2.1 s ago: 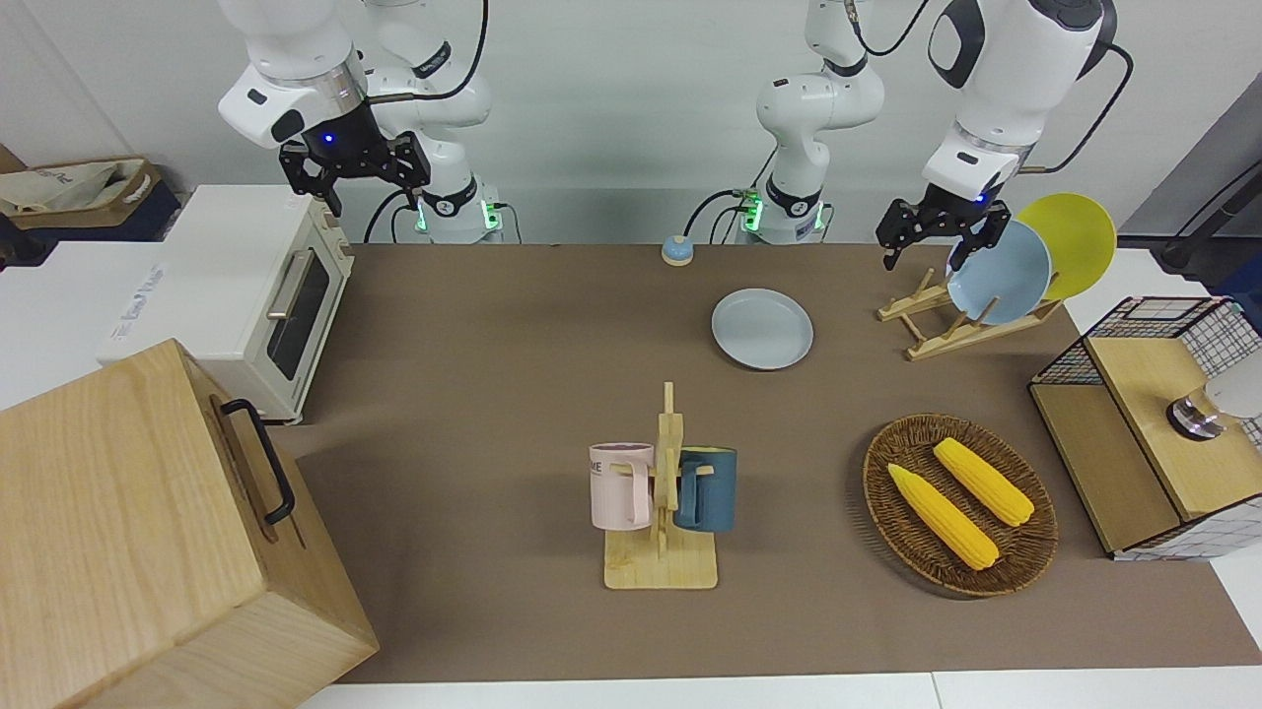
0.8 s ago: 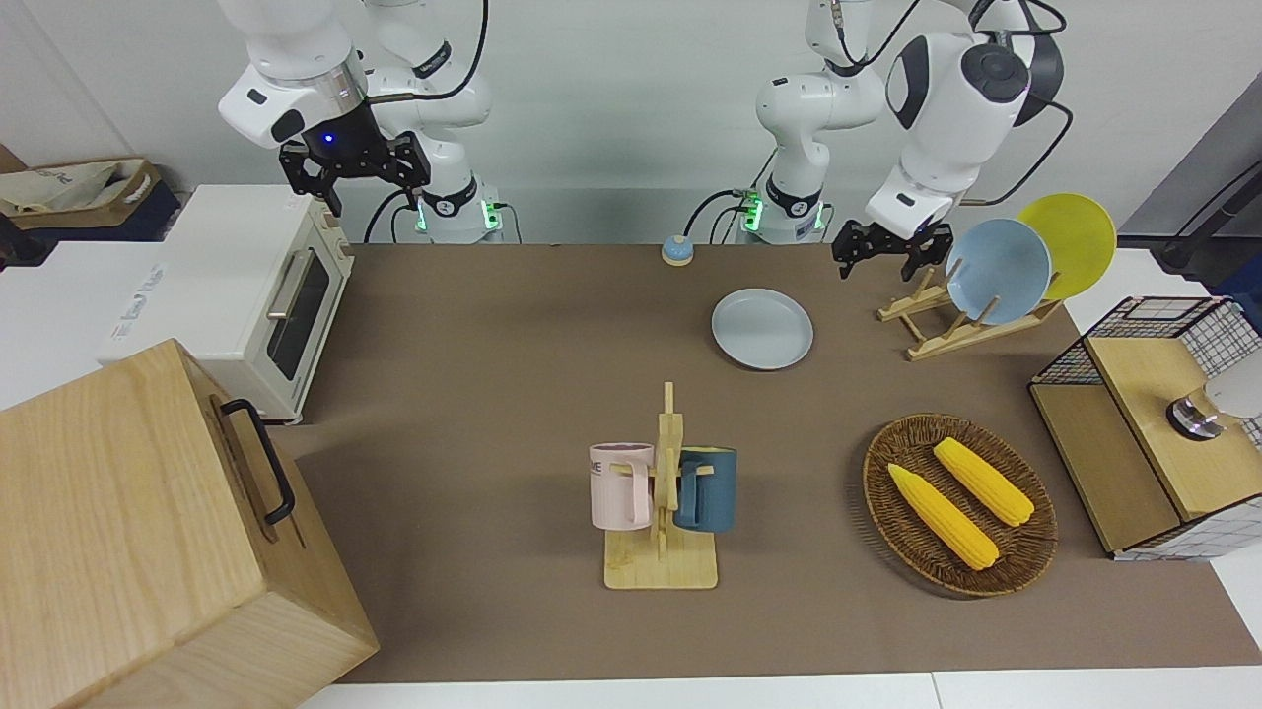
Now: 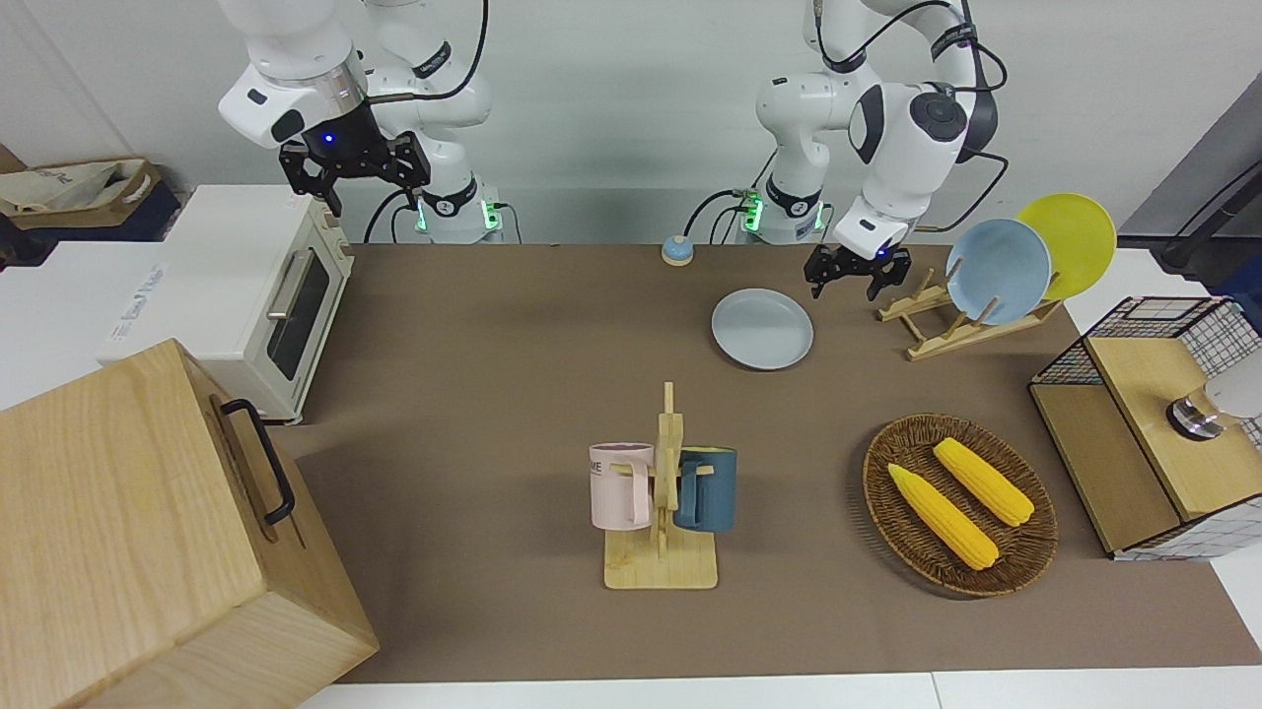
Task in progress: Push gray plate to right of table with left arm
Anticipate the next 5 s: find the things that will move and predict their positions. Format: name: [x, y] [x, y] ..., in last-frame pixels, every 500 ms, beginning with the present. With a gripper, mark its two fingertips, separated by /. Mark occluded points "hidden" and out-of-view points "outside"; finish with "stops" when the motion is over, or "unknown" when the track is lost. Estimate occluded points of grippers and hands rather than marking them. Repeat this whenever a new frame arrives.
gray plate: [761, 327] [761, 327] [761, 327] [761, 327] [761, 327] [759, 327] [742, 327] [713, 327] [670, 332] [636, 333] [604, 333]
robot's left gripper: [815, 294]/[865, 296] [802, 307]/[850, 309] [786, 319]/[832, 321] [782, 324]/[827, 327] [792, 330]/[810, 330] [800, 331]/[804, 331] [782, 329]/[783, 329] [756, 329]/[757, 329] [717, 334]/[718, 334] [680, 333]/[681, 333] [649, 333]/[650, 333]

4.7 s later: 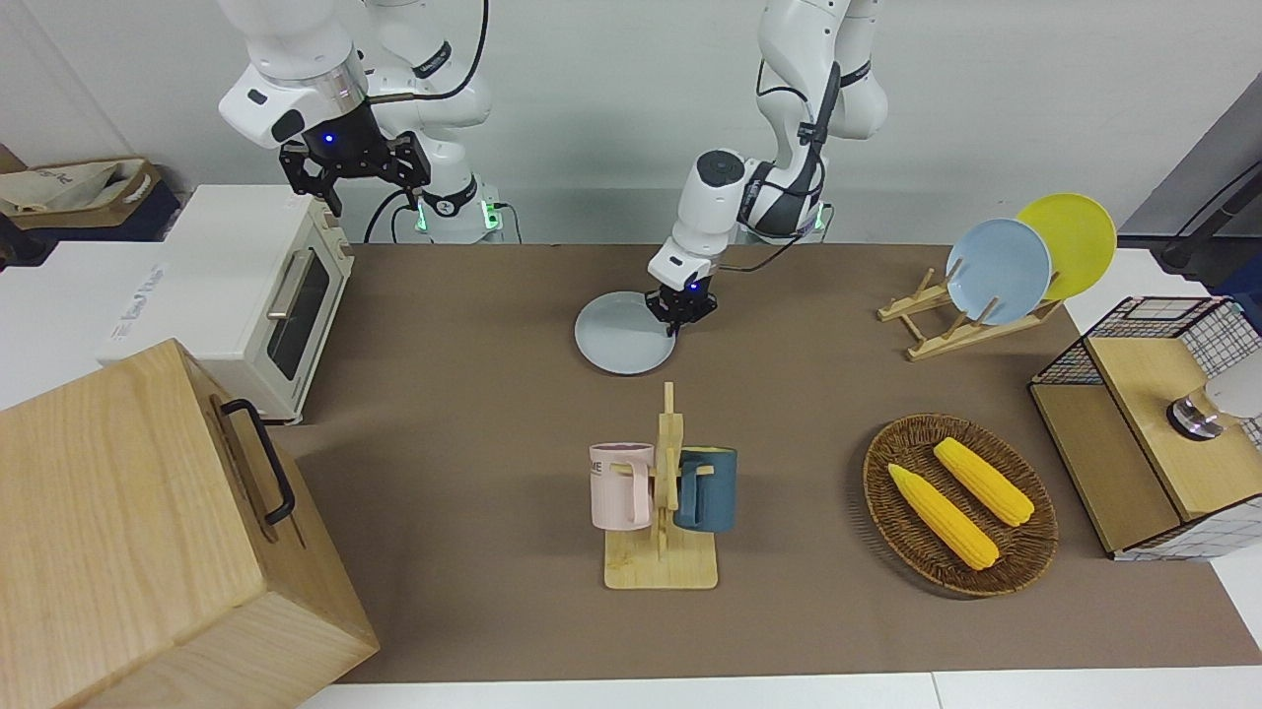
gray plate: [625, 333] [594, 333] [570, 337] [546, 340] stops
robot's left gripper: [669, 333]/[670, 333] [639, 333]/[639, 333] [608, 336]/[609, 336] [593, 339]/[593, 339] [589, 340]/[592, 340] [568, 341]/[609, 340] [572, 341]/[618, 340] [606, 339]/[654, 336] [646, 323]/[697, 322] [702, 305]/[754, 306] [755, 289]/[809, 292]

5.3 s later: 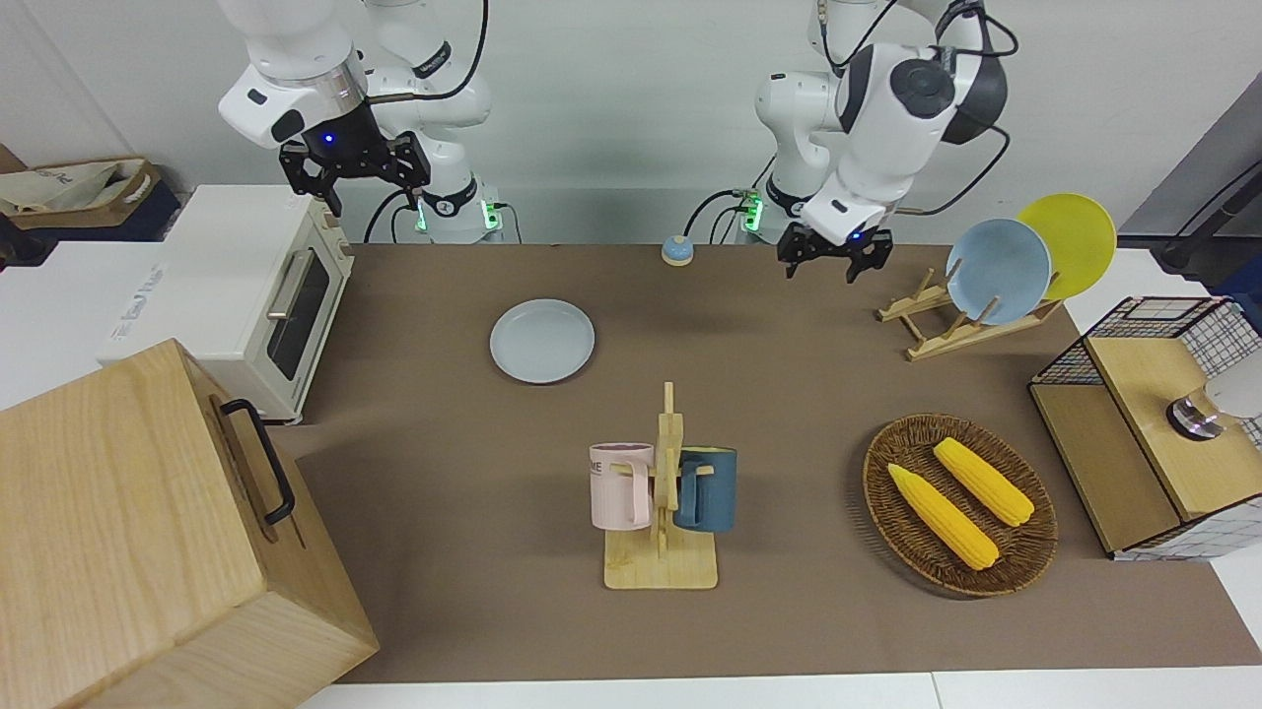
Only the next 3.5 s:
robot's left gripper: [788, 274]/[843, 278] [845, 245]/[903, 251] [884, 235]/[942, 241] [893, 230]/[953, 236] [892, 235]/[953, 240] [897, 240]/[957, 241] stops

